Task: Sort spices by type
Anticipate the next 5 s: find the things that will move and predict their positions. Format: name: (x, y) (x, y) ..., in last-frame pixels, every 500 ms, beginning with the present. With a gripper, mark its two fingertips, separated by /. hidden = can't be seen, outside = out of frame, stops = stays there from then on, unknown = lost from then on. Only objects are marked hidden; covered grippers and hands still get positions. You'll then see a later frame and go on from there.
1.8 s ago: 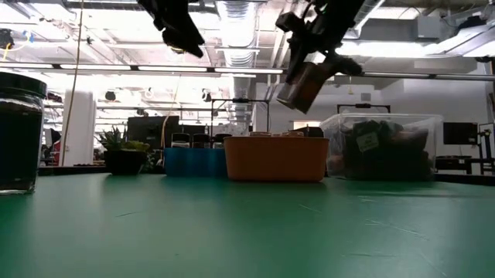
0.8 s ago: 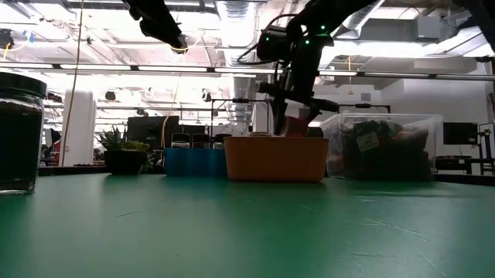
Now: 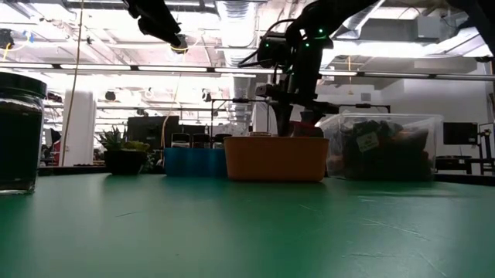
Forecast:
robot's left gripper: (180, 44)/(180, 33) (178, 41)/(178, 30) (165, 36)/(165, 19) (120, 19)/outside (78, 41)/(19, 3) (55, 72)/outside (40, 131)/outside (23, 139)/outside (9, 36)/outside outside outside
robot's right gripper: (279, 138)/(299, 143) (276, 138)/(304, 144) (287, 98)/(315, 105) (310, 69)/(341, 82) (323, 62)/(360, 79) (324, 59)/(363, 77) (325, 57)/(364, 76) (324, 57)/(363, 76) (325, 58)/(365, 76) stops

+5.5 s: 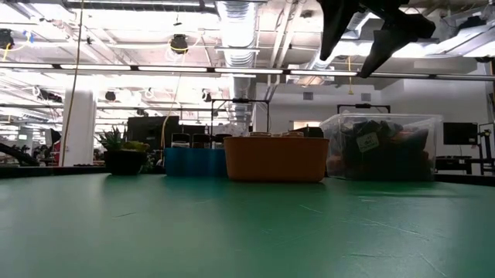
glass spice bottle with green label: hidden hidden hidden hidden hidden hidden hidden (462, 144) (336, 142) (278, 144) (258, 145)
robot's left gripper: outside outside outside outside outside outside outside (75, 19)/outside (147, 8)/outside (135, 19)/outside (146, 33)/outside
robot's right gripper: (323, 61)/(362, 78) (324, 62)/(363, 78) (337, 68)/(376, 83) (407, 77)/(446, 89) (489, 81)/outside (493, 110)/outside outside (475, 134)/outside (321, 130)/(352, 139) (245, 124)/(272, 135) (244, 87)/(272, 99)

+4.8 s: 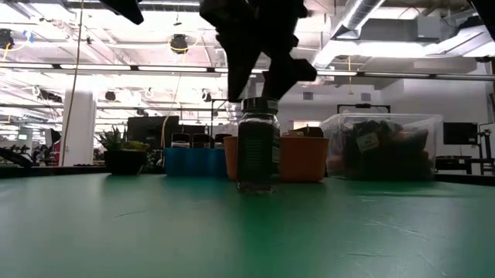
glass spice bottle with green label: (258, 145) (258, 145) (258, 145) (258, 145) (256, 146) (252, 145) (234, 138) (166, 88) hidden hidden hidden
robot's left gripper: (139, 22)/outside (183, 53)/(163, 25) (238, 50)/(225, 17) (266, 50)/(258, 21) (274, 113)/(264, 97) (269, 125)/(257, 115) (254, 120)/(244, 113) (116, 45)/(86, 20) outside outside outside
robot's right gripper: (234, 102)/(263, 117) (294, 64)/(317, 74) (381, 75)/(398, 75) (440, 103)/(453, 93) (455, 84)/(477, 80) (467, 75)/(493, 73) (462, 75)/(491, 75) (442, 74)/(471, 76) (429, 78)/(458, 79) stops

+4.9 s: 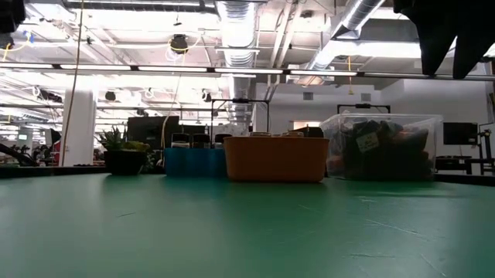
robot's left gripper: outside outside outside outside outside outside (109, 50)/(94, 22) (127, 73)/(126, 52) (125, 57)/(125, 42) (125, 61)/(126, 49) (124, 76)/(124, 68)
robot's right gripper: (427, 77)/(458, 80) (428, 77)/(459, 80) (430, 77)/(459, 80) (429, 78)/(458, 80) (429, 78)/(458, 80) (386, 56)/(413, 73) (349, 48)/(368, 76) (319, 46)/(329, 73) (352, 35)/(356, 62) (382, 26)/(382, 53) (386, 48)/(389, 73)

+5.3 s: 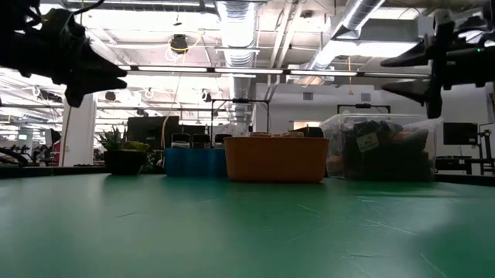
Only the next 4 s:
robot's left gripper: (127, 84)/(127, 76) (126, 94)/(127, 87) (121, 106)/(122, 101) stops
robot's right gripper: (380, 64)/(382, 87) (382, 59)/(381, 75) (379, 76)/(380, 90) stops

